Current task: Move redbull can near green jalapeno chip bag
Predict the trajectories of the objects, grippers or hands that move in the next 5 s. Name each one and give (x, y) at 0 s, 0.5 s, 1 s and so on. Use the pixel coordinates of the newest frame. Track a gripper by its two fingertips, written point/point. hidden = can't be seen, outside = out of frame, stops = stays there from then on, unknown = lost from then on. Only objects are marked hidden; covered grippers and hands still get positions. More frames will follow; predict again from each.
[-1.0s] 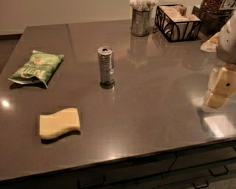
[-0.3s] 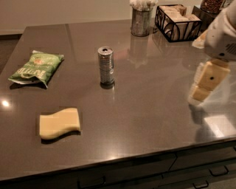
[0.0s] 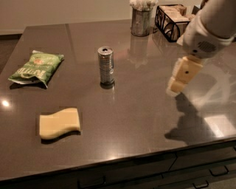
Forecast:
silver Red Bull can: (106, 66) (106, 66) (106, 66) (106, 66) (106, 66) (101, 64) (96, 63) (84, 59) (73, 57) (65, 58) (62, 61)
robot gripper: (171, 94)/(177, 42) (147, 86)/(159, 41) (122, 81)/(136, 42) (109, 77)/(123, 42) (101, 75)/(114, 44) (95, 69)/(104, 48) (88, 63)/(94, 53) (76, 59)/(82, 49) (65, 57)/(71, 47) (57, 57)/(63, 48) (55, 60)/(61, 50)

